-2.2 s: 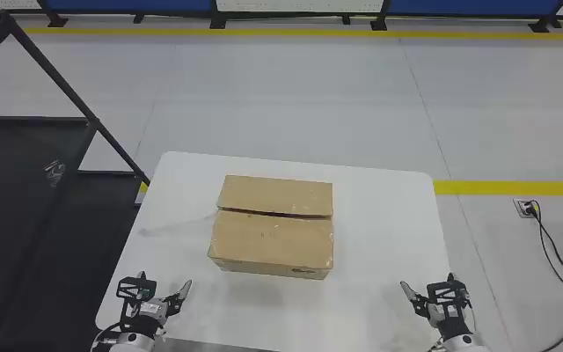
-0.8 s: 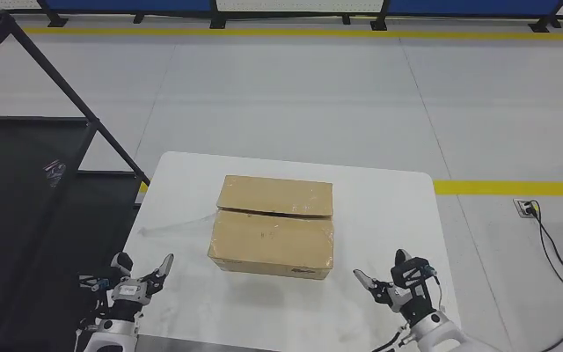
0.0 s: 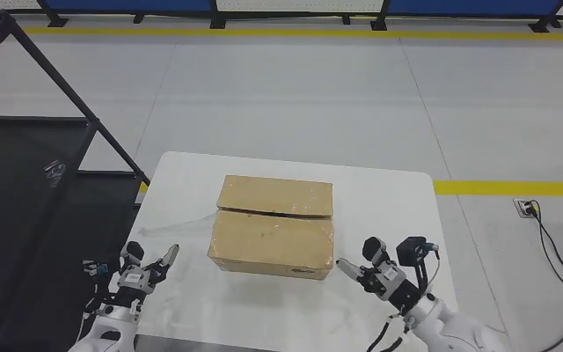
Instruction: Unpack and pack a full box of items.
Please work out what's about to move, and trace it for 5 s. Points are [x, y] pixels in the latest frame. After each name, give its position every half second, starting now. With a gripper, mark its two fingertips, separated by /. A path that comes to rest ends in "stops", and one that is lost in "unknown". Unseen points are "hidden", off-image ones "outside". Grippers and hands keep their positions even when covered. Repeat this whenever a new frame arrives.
brown cardboard box: [273, 227] [273, 227] [273, 227] [273, 227] [273, 227] [272, 229] [271, 240] [271, 247] [271, 247] [271, 245] [272, 238]
robot's left gripper: [130, 244]/[178, 246] [137, 239]/[183, 242] [139, 237]/[182, 237] [139, 235]/[177, 232] [141, 235]/[176, 231] [146, 235]/[182, 236] [170, 250]/[208, 265] [182, 263]/[222, 287] [181, 262]/[222, 285] [184, 262]/[225, 285] [186, 264]/[226, 288]
robot's right gripper: [336, 264]/[369, 241] [327, 242]/[356, 225] [330, 235]/[345, 224] [327, 222]/[337, 218] [342, 232]/[332, 223] [344, 280]/[325, 253] [315, 328]/[315, 288] [321, 272]/[310, 259] [326, 243]/[314, 245] [323, 204]/[318, 226] [317, 180]/[314, 203]

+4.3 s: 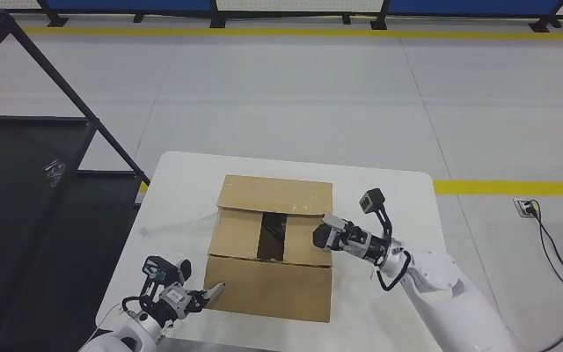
brown cardboard box: [271, 247] [272, 241] [272, 234] [273, 231] [273, 230] [273, 231] [273, 238] [273, 235] stops
robot's left gripper: [184, 262]/[225, 285] [185, 264]/[226, 287] [185, 265]/[225, 288] [182, 266]/[222, 290] [175, 265]/[213, 287] [177, 266]/[216, 288] [181, 267]/[220, 290] [179, 264]/[220, 286] [143, 251]/[185, 253] [155, 244]/[198, 242] [168, 240]/[211, 240]
robot's right gripper: [325, 215]/[315, 234] [322, 191]/[316, 214] [313, 165]/[313, 187] [315, 153]/[319, 171] [315, 151]/[319, 171] [309, 131]/[321, 157] [305, 139]/[319, 166] [307, 138]/[322, 165] [302, 136]/[297, 152] [274, 159]/[280, 174] [250, 193]/[270, 210]

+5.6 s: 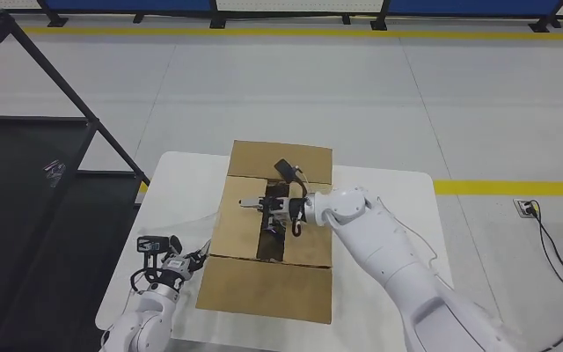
robot's left gripper: [172, 239]/[215, 241] [159, 244]/[203, 248] [163, 251]/[207, 266] [167, 238]/[212, 250] [148, 232]/[192, 236] [131, 243]/[176, 240] [131, 242]/[177, 237] [125, 225]/[173, 225] [174, 214]/[219, 229] [215, 210]/[255, 221] [230, 217]/[266, 225]
robot's right gripper: [240, 200]/[261, 219] [244, 187]/[252, 210] [219, 178]/[232, 199] [203, 176]/[215, 198] [201, 189]/[212, 205] [226, 176]/[230, 191] [237, 191]/[238, 195] [247, 185]/[247, 190] [282, 186]/[278, 184] [315, 196]/[306, 193] [316, 197]/[305, 191]

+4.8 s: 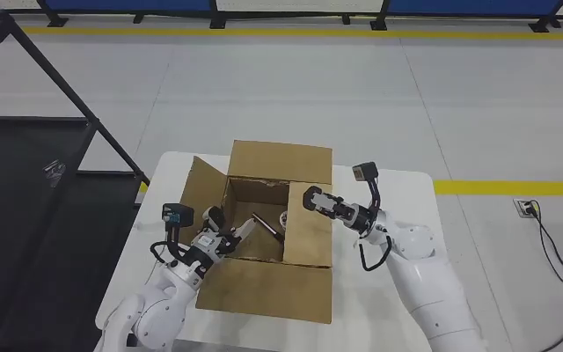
brown cardboard box: [262, 231] [262, 231] [262, 231] [262, 231] [264, 231] [265, 231] [268, 230] [272, 230] stops
robot's left gripper: [216, 210]/[255, 222] [254, 221]/[285, 219] [280, 231]/[309, 224] [285, 224]/[309, 215] [291, 214]/[314, 208] [308, 205]/[332, 205] [331, 203]/[360, 206] [348, 215]/[382, 219] [349, 210]/[384, 214] [325, 192]/[358, 195] [265, 190]/[295, 196]
robot's right gripper: [314, 197]/[305, 194] [349, 209]/[330, 195] [379, 226]/[355, 207] [378, 226]/[354, 207] [381, 227]/[356, 206] [401, 233]/[372, 206] [432, 242]/[399, 212] [460, 246]/[426, 218] [453, 235]/[425, 214] [420, 209]/[410, 197] [384, 197]/[387, 186]

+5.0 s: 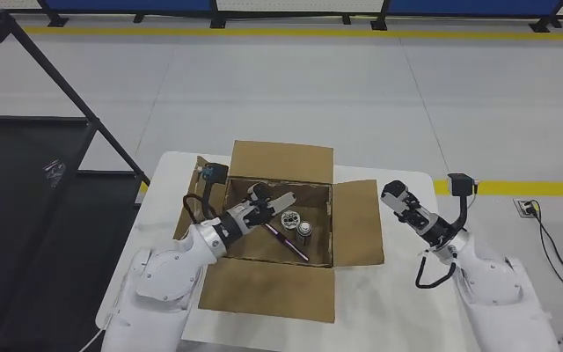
narrow stepped metal cylinder: [304, 232] [304, 232] [304, 232] [304, 232] [304, 232] [304, 232] [306, 226] [339, 222] [380, 219] [414, 219] [414, 229]
robot's left gripper: [265, 190]/[295, 196] [264, 191]/[294, 197] [213, 183]/[221, 174] [187, 187]/[184, 172] stops
robot's right gripper: [384, 197]/[387, 186] [361, 212]/[366, 188] [294, 247]/[320, 204] [282, 243]/[308, 202] [289, 245]/[314, 207] [295, 238]/[309, 216] [295, 226]/[301, 216] [321, 195]/[331, 183] [408, 182]/[422, 176] [410, 215]/[422, 211] [410, 223]/[422, 219]

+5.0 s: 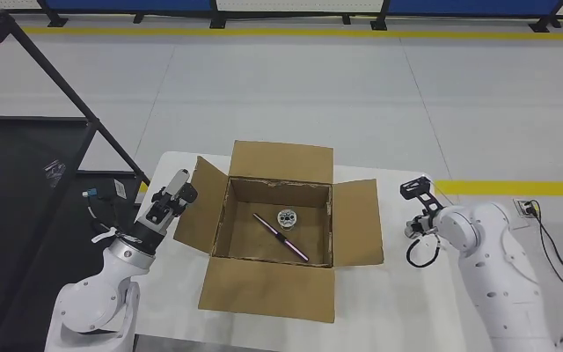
round metal part with holes: [287, 219] [287, 219] [287, 219] [287, 219] [287, 219] [287, 219] [287, 217] [288, 213] [289, 209] [323, 207] [396, 217]
robot's right gripper: [410, 223]/[422, 219] [405, 230]/[421, 225] [396, 231]/[433, 218] [351, 195]/[399, 166] [275, 240]/[304, 197] [267, 235]/[300, 205] [266, 230]/[301, 205] [277, 220]/[291, 211] [267, 216]/[279, 205] [310, 205]/[326, 193] [398, 229]/[418, 225]

